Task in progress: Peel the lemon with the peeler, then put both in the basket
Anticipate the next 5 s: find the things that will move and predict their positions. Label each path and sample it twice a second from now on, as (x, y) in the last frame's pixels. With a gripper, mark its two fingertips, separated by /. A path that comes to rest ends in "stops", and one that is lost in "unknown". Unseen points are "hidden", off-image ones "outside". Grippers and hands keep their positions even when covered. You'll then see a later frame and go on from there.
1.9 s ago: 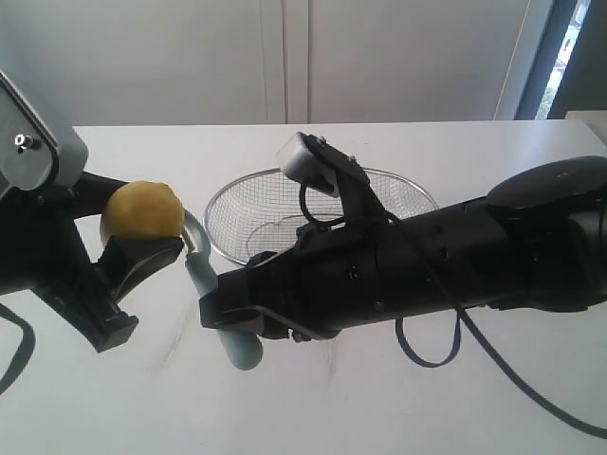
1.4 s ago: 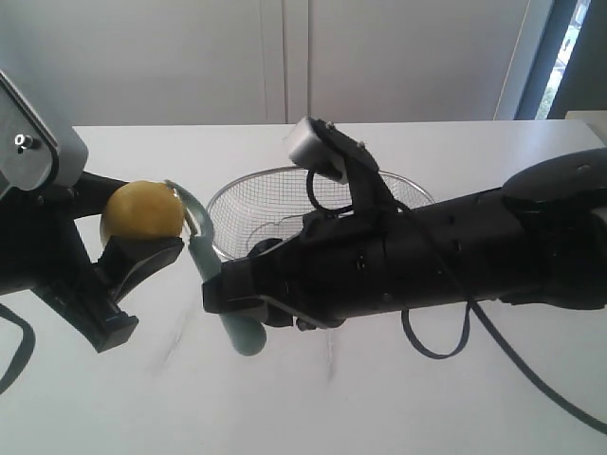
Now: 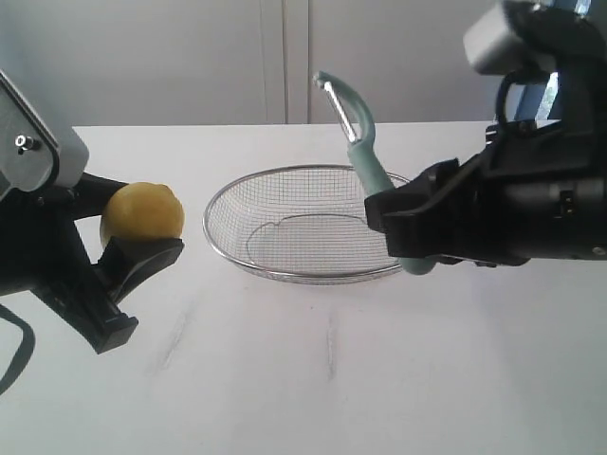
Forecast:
teal peeler: (372, 173) (288, 249) (220, 275) (207, 259) (209, 229) (211, 199) (240, 160) (287, 115) (323, 83) (352, 58) (357, 47)
robot's right gripper: (366, 218)/(392, 211) (291, 303)/(314, 300) (200, 311)/(222, 312) (195, 298)/(218, 300) (196, 271)/(219, 272) (197, 237)/(222, 236) (256, 193)/(283, 182) (292, 159)/(319, 147) (351, 101)/(381, 86) (370, 79)/(400, 71) (341, 96)/(365, 86)

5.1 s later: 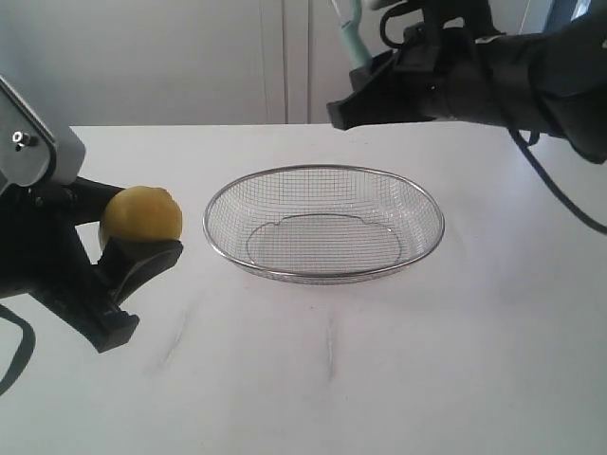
yellow lemon: (140, 224) (140, 223) (140, 223) (141, 222) (141, 219) (141, 218) (141, 218) (141, 219) (141, 221) (136, 238) (134, 274)
teal peeler: (357, 45) hidden hidden (335, 115) (357, 177) (349, 214) (332, 236) (322, 238) stops
robot's left gripper: (126, 205)/(180, 251) (126, 204)/(180, 250) (126, 204)/(180, 249) (126, 203)/(180, 248) (126, 201)/(181, 246) (127, 200)/(181, 245) (126, 201)/(181, 244) (126, 201)/(181, 244) (126, 205)/(181, 247) (124, 216)/(178, 260) (110, 264)/(162, 307)
robot's right gripper: (359, 85)/(383, 76) (481, 61)/(504, 43) (450, 114)/(474, 99) (282, 152)/(301, 142) (360, 190)/(377, 179) (357, 242)/(373, 232) (354, 249)/(381, 233) (401, 248)/(405, 245) (475, 268)/(475, 268) (498, 273)/(498, 273) (498, 273)/(499, 272)

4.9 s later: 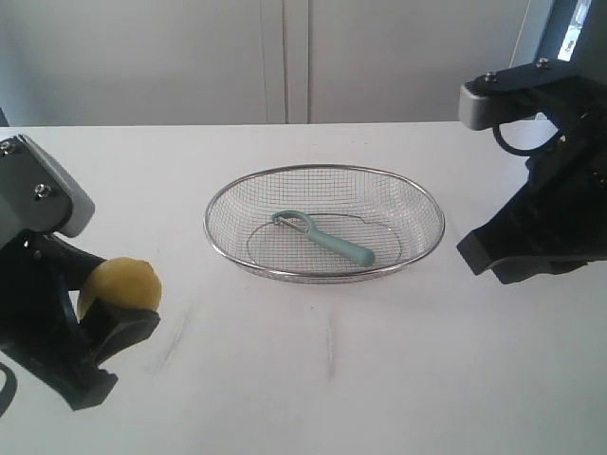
yellow lemon: (120, 294) (194, 195) (224, 204) (253, 214) (277, 225) stops
robot's left gripper: (105, 277)/(156, 323) (175, 188)/(229, 220) (218, 156)/(270, 181) (266, 189)/(310, 212) (264, 215)/(304, 241) (259, 210)/(313, 242) (254, 180)/(290, 197) (266, 190)/(269, 191) (265, 190)/(268, 192) (276, 185)/(279, 187) (384, 224)/(387, 227)
robot's right gripper: (498, 273)/(499, 272) (498, 273)/(499, 272) (498, 273)/(499, 272) (498, 273)/(499, 272) (498, 273)/(499, 272) (498, 273)/(499, 272) (498, 273)/(499, 272) (498, 273)/(499, 272) (498, 273)/(499, 272) (498, 273)/(499, 272) (511, 294)/(511, 294)

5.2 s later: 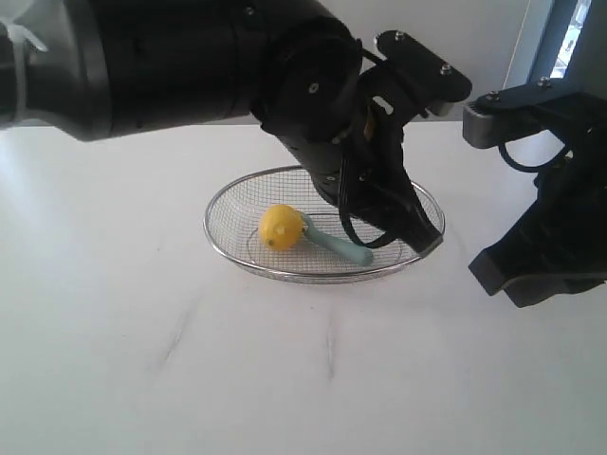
robot's left gripper: (380, 204)/(384, 207) (286, 104)/(290, 106) (186, 100)/(191, 101) outside outside outside outside outside outside stops
robot's right gripper: (513, 297)/(513, 297) (513, 297)/(513, 297) (513, 297)/(513, 297) (513, 297)/(513, 297) (513, 297)/(513, 297) (514, 301)/(514, 301) (514, 303)/(515, 303) (514, 302)/(514, 302) (510, 296)/(510, 296) (510, 296)/(510, 296) (601, 164)/(601, 164)

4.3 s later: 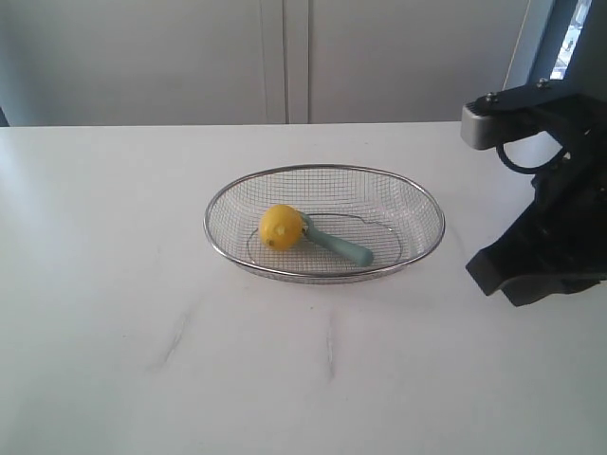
robot's right gripper: (510, 296)/(510, 296) (513, 273)/(513, 273) outside outside outside outside outside outside outside outside outside

